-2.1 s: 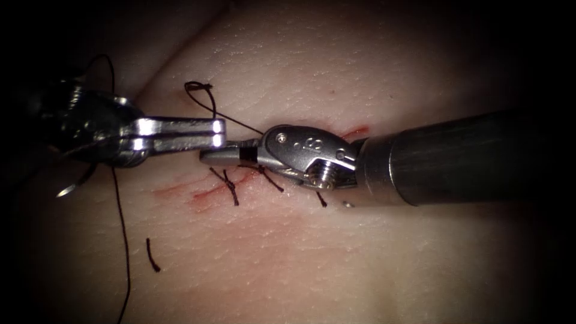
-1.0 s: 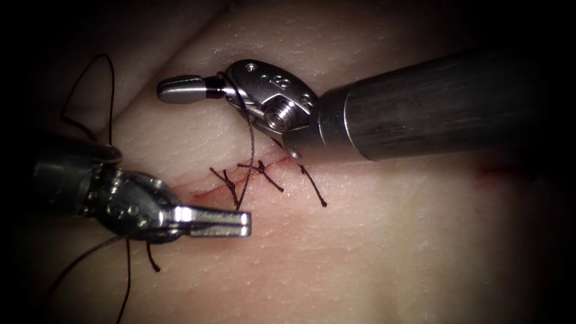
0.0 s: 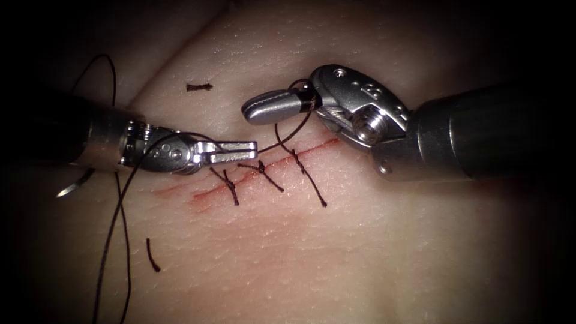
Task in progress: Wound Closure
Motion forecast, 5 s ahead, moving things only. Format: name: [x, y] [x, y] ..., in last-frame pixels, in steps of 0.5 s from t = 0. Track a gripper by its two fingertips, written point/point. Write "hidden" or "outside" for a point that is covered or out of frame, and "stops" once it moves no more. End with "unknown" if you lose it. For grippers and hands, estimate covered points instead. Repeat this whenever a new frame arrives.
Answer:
black suture thread: [167, 176] [171, 170] [172, 168] [171, 169] [172, 169] [173, 169] [173, 169] [171, 176] [166, 180] [162, 187] [164, 189]
left gripper: [256, 146]/[256, 156] [270, 119]/[270, 129] [271, 115]/[271, 124] [265, 118]/[265, 128] [264, 118]/[264, 128] [262, 119]/[263, 128] [263, 120]/[264, 130] [262, 147]/[262, 156] [262, 167]/[262, 176] [275, 225]/[275, 234] [301, 283]/[301, 293]
right gripper: [245, 116]/[242, 110] [278, 161]/[273, 155] [295, 192]/[273, 176] [313, 212]/[270, 181] [322, 214]/[285, 191] [330, 216]/[301, 201] [322, 214]/[311, 208] [314, 203]/[307, 199] [312, 179]/[305, 175] [307, 177]/[300, 172] [298, 168]/[291, 165]

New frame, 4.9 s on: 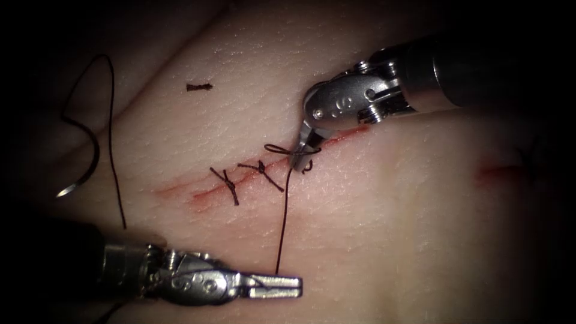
black suture thread: [164, 189] [167, 189] [167, 191] [159, 191] [161, 191] [161, 190] [159, 190] [158, 189] [154, 183] [150, 176] [158, 168]
left gripper: [301, 283]/[301, 293] outside outside outside outside outside outside [332, 278]/[330, 297] [317, 180]/[316, 197] [299, 58]/[299, 71] [304, 58]/[305, 70]
right gripper: [299, 170]/[292, 167] [292, 162]/[286, 158] [291, 158]/[285, 155] [284, 150]/[277, 146] [282, 150]/[276, 145] [296, 143]/[288, 128] [320, 131]/[309, 102] [344, 120]/[330, 76] [306, 141]/[297, 112] [252, 170]/[251, 164] [238, 183]/[238, 175]

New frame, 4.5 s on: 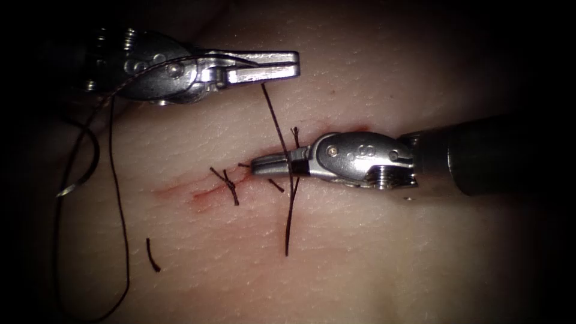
black suture thread: [150, 176] [158, 168] [167, 160] [167, 167] [167, 174] [167, 181] stops
left gripper: [299, 58]/[299, 71] [304, 58]/[305, 70] [310, 59]/[311, 69] [295, 100]/[296, 110] [281, 140]/[282, 150] [271, 175]/[272, 185] [280, 189]/[281, 198] [288, 201]/[289, 210] [292, 204]/[293, 214] [289, 203]/[290, 212] [273, 189]/[274, 198]
right gripper: [252, 170]/[251, 164] [238, 183]/[238, 175] [224, 195]/[224, 186] [244, 168]/[245, 159] [263, 140]/[265, 131] [278, 121]/[283, 109] [270, 135]/[287, 109] [267, 142]/[294, 108] [275, 131]/[306, 103] [276, 140]/[302, 118] [277, 137]/[294, 122]

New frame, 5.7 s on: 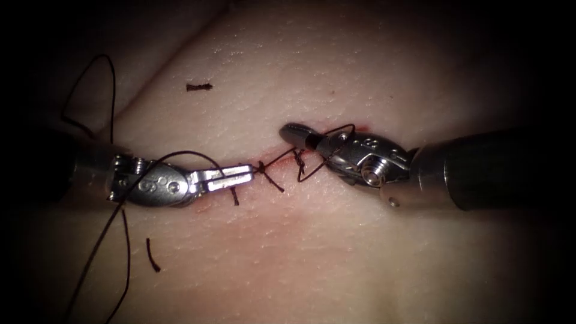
black suture thread: [162, 180] [159, 155] [160, 134] [166, 119] [173, 107] [180, 103] [188, 99] [191, 97] [191, 97] [189, 100] [171, 112]
left gripper: [250, 169]/[252, 178] [231, 90]/[233, 98] [220, 42]/[221, 50] outside outside outside outside outside outside outside outside
right gripper: [280, 133]/[283, 128] [279, 146]/[283, 140] [280, 155]/[283, 149] [281, 160]/[285, 155] [283, 166]/[287, 161] [286, 173]/[289, 168] [288, 180]/[292, 175] [288, 184]/[292, 178] [287, 186]/[290, 180] [283, 211]/[307, 173] [292, 187]/[318, 148]

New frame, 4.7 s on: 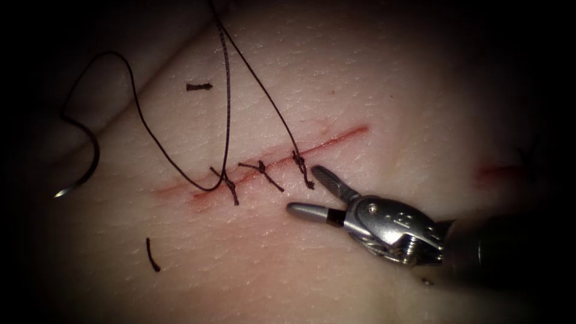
black suture thread: [184, 106] [162, 115] [148, 136] [137, 146] [132, 147] [129, 147] [126, 148] [123, 161] [118, 179] [107, 180] [120, 199]
left gripper: outside outside outside outside outside outside outside outside [104, 133]/[104, 152] outside [246, 167]/[244, 246]
right gripper: [287, 208]/[313, 168] [295, 173]/[320, 134] [282, 161]/[306, 123] [268, 158]/[291, 120] [252, 161]/[272, 120] [240, 160]/[259, 118] [238, 150]/[247, 129] [267, 158]/[276, 135] [310, 177]/[327, 132] [324, 178]/[341, 133] [324, 179]/[340, 135]

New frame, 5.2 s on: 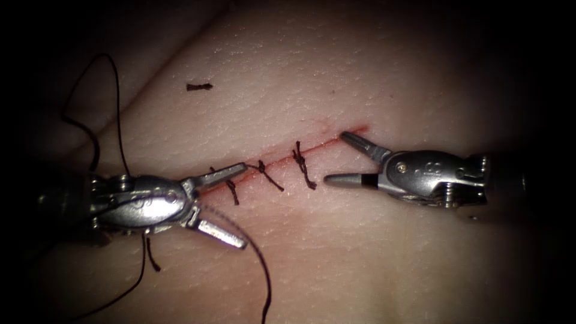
left gripper: [246, 167]/[244, 246] [247, 165]/[247, 226] [289, 155]/[297, 184] [311, 166]/[315, 198] [317, 177]/[319, 195] [305, 178]/[307, 185] [296, 175]/[297, 182] [297, 169]/[298, 187] [306, 167]/[305, 196] [317, 172]/[315, 204] [317, 177]/[317, 196]
right gripper: [324, 179]/[340, 135] [324, 186]/[341, 141] [345, 193]/[361, 148] [341, 193]/[357, 147] [338, 192]/[353, 146] [333, 189]/[346, 143] [325, 190]/[333, 143] [325, 197]/[328, 149] [329, 204]/[331, 155] [332, 209]/[335, 159] [332, 210]/[334, 160]

